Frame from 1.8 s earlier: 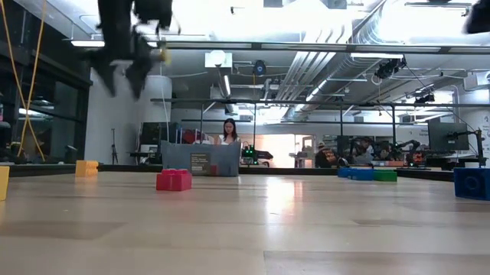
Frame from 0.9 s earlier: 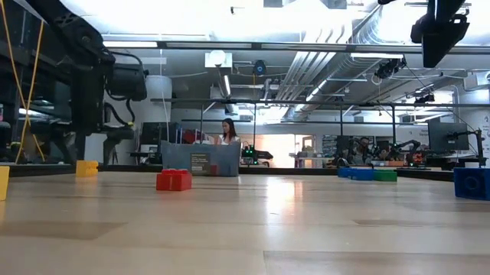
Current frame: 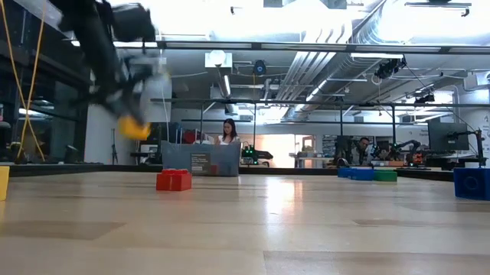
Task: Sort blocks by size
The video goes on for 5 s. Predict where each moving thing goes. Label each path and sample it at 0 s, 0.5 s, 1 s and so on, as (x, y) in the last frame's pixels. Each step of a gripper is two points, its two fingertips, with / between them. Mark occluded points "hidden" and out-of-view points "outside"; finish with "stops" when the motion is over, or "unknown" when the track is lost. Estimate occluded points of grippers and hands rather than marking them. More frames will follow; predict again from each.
robot's left gripper: (135, 129)/(139, 127) (265, 34)/(267, 28) outside outside (409, 54)/(442, 15) (191, 123)/(220, 102) (166, 163)/(196, 156) (158, 186)/(189, 182) (159, 193)/(177, 193) (190, 119)/(198, 117) (182, 127)/(195, 124)

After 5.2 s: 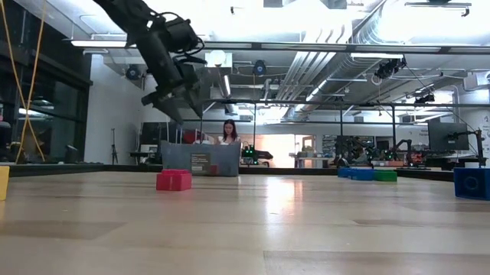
large green block: hidden hidden hidden hidden hidden hidden hidden (26, 176) (34, 175) (95, 143) (177, 93)
robot's left gripper: (183, 124)/(201, 117) (122, 77)/(111, 50) outside outside outside outside (39, 161)/(4, 175) outside/(41, 161) (9, 196)/(52, 194) (106, 145)/(114, 143) (192, 91)/(197, 89)

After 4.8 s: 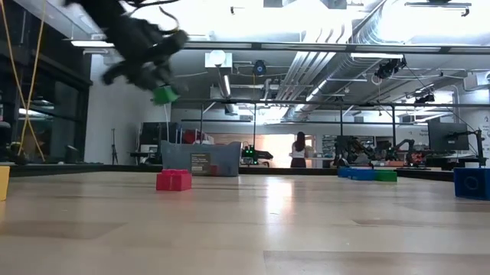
large green block: (165, 95) (194, 92) (200, 91) (202, 97) (209, 111) (241, 53) hidden hidden hidden hidden hidden
robot's left gripper: (170, 99)/(176, 96) (200, 92)/(205, 91) (202, 93)/(206, 92) (202, 93)/(206, 92) (201, 119)/(206, 118) (253, 73)/(254, 66) outside outside outside outside (192, 50)/(196, 7)

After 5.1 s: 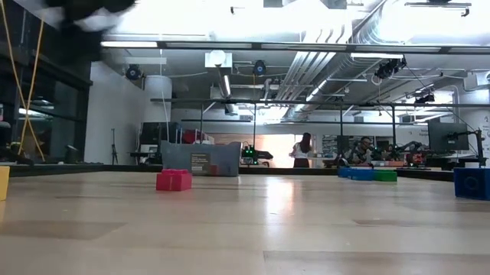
robot's left gripper: (115, 70)/(119, 30) outside outside outside outside (105, 12)/outside outside outside outside (351, 61)/(364, 30) (200, 127)/(186, 120)

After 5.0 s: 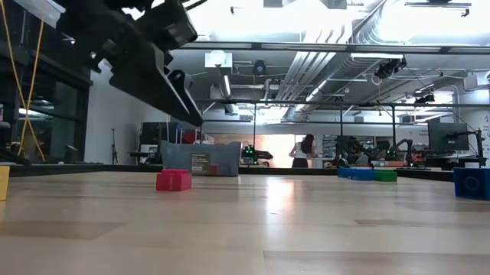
small red block: (174, 180) (174, 180) (185, 154) (197, 127) (180, 158) (175, 167) stops
large red block: hidden hidden hidden hidden hidden hidden hidden hidden hidden (83, 22) (201, 1)
robot's left gripper: (200, 127)/(186, 120) (188, 181)/(174, 185) (189, 188)/(187, 187) (211, 119)/(216, 116) (199, 122)/(212, 116) (167, 85)/(171, 56) outside outside outside outside outside

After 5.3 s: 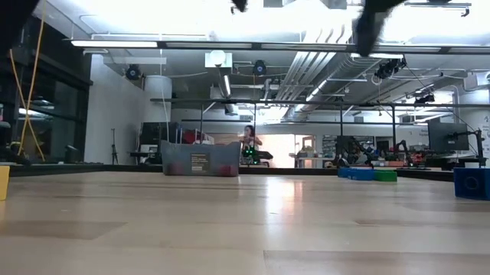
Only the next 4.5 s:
robot's left gripper: outside outside (372, 43)/outside (216, 36)/outside (207, 29)/outside (207, 32)/outside (207, 14)/outside (206, 12)/outside outside outside
robot's right gripper: outside outside outside (395, 86)/(417, 104) (481, 153)/outside outside (444, 191)/(472, 185) (452, 146)/(455, 136) outside outside/(485, 169)

